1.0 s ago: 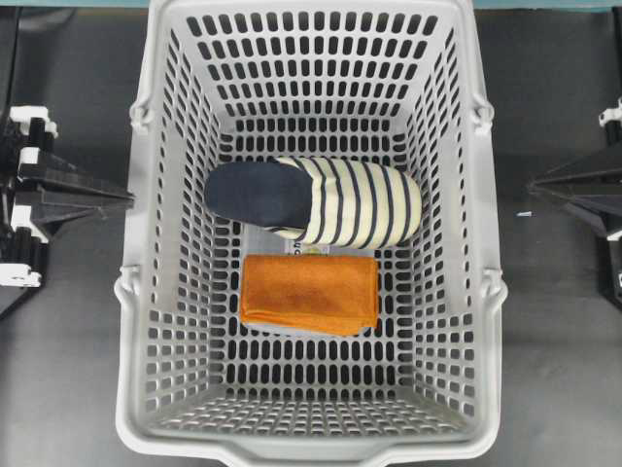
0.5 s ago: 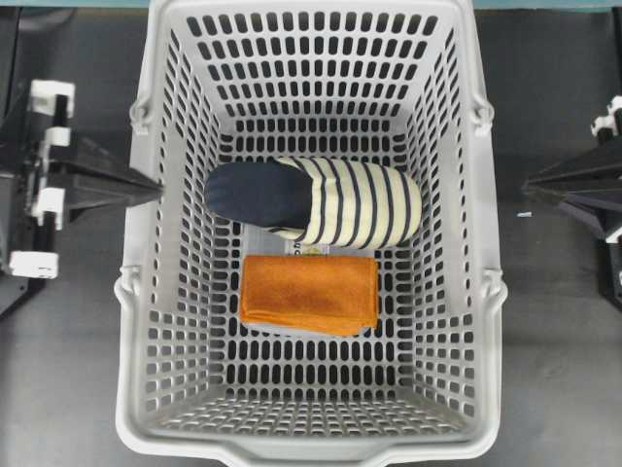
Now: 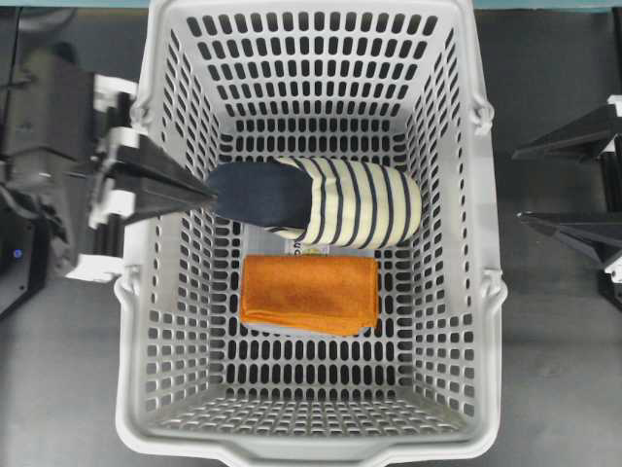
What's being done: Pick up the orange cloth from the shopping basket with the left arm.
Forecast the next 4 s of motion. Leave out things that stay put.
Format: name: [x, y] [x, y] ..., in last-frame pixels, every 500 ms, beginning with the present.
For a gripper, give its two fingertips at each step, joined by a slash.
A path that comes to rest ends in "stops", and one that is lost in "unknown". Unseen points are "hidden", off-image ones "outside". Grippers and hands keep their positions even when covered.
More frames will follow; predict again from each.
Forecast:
orange cloth: [309, 294] [309, 294] [309, 294] [309, 294] [309, 294] [310, 290] [310, 279] [312, 234] [314, 226]
robot's left gripper: [221, 188]/[221, 196] [287, 208]/[285, 239] [328, 232]/[322, 308] [329, 259]/[326, 329] [324, 264]/[321, 330] [316, 287]/[315, 302] [330, 268]/[330, 286] [331, 209]/[331, 232] [334, 206]/[335, 228]
robot's right gripper: [547, 221]/[540, 136] [552, 219]/[545, 134] [555, 222]/[549, 137] [563, 224]/[556, 139] [565, 224]/[557, 139] stops

